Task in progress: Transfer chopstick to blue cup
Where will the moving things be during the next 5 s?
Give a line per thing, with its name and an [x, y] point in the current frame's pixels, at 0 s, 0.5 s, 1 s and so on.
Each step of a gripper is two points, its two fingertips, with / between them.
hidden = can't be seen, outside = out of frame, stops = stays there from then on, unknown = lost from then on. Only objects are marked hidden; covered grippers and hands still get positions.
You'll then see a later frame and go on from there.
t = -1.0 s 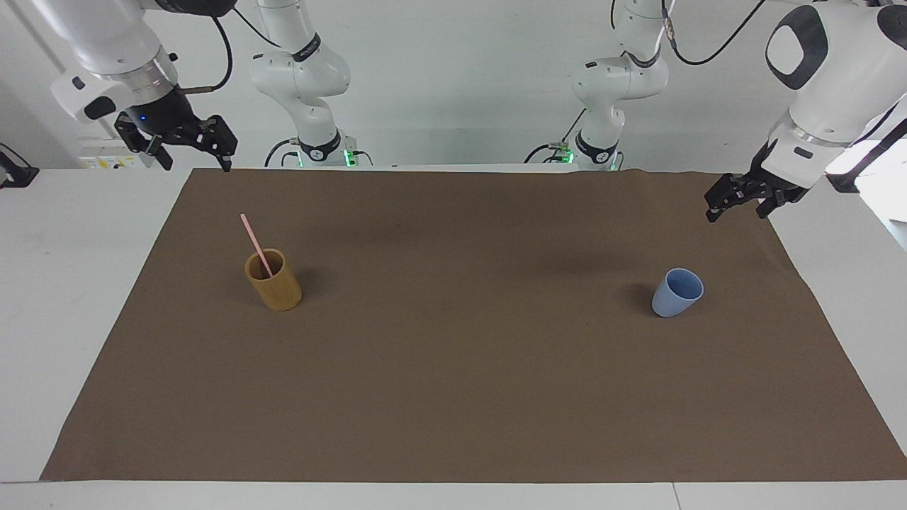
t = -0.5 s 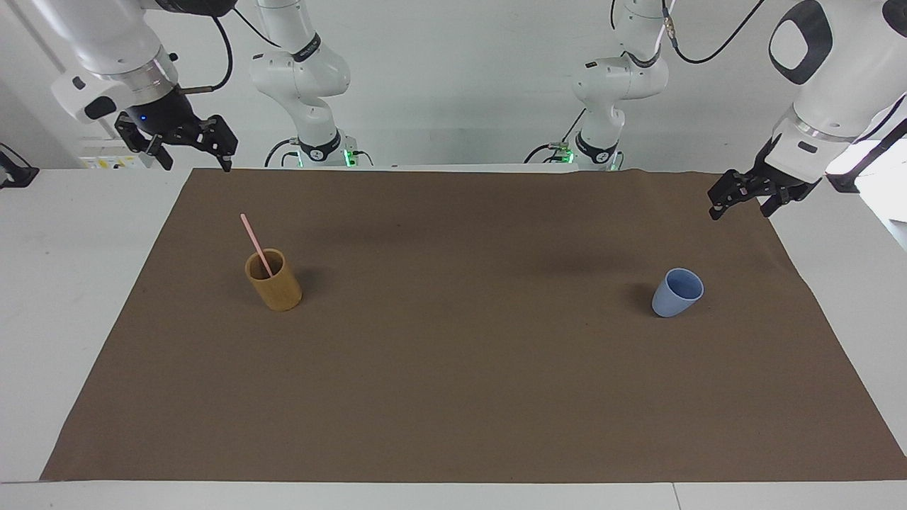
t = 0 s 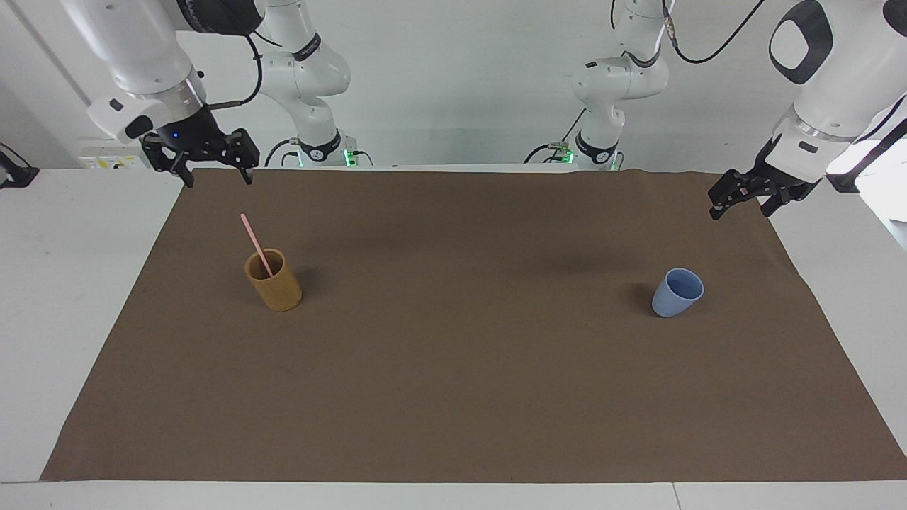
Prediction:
pink chopstick: [264, 259] [264, 259] [264, 259] [264, 259] [264, 259] [260, 253] [256, 211] [306, 184] [400, 197] [481, 223] [492, 240]
blue cup: [677, 292] [677, 292] [677, 292] [676, 292] [602, 291] [524, 280] [494, 277] stops
robot's left gripper: [717, 216]/[765, 213] [713, 259]/[755, 253] [697, 286]/[732, 278] [689, 286]/[704, 280] [641, 284]/[643, 284] [522, 267]/[523, 266] [505, 271]/[507, 269] [503, 255]/[529, 239] [638, 244]/[660, 221] [715, 213]/[756, 202] [715, 207]/[763, 205]
robot's right gripper: [193, 183]/[248, 181] [235, 227]/[278, 219] [243, 235]/[274, 224] [241, 231]/[263, 223] [241, 230]/[256, 225] [246, 226]/[251, 224] [225, 175]/[230, 173] [280, 130]/[285, 129] [394, 152]/[399, 151] [483, 182]/[487, 182] [488, 190]/[493, 190]

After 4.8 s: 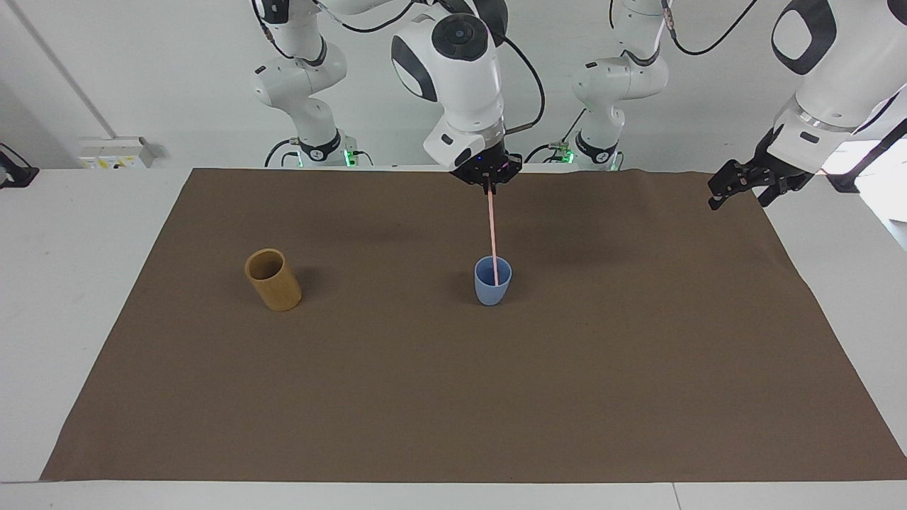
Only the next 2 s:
pink chopstick: [493, 238] [491, 243] [491, 250] stops
robot's right gripper: [487, 193]/[492, 193] [489, 182]/[493, 182] [468, 193]/[491, 195] [324, 210]/[374, 213] [171, 155]/[225, 159]

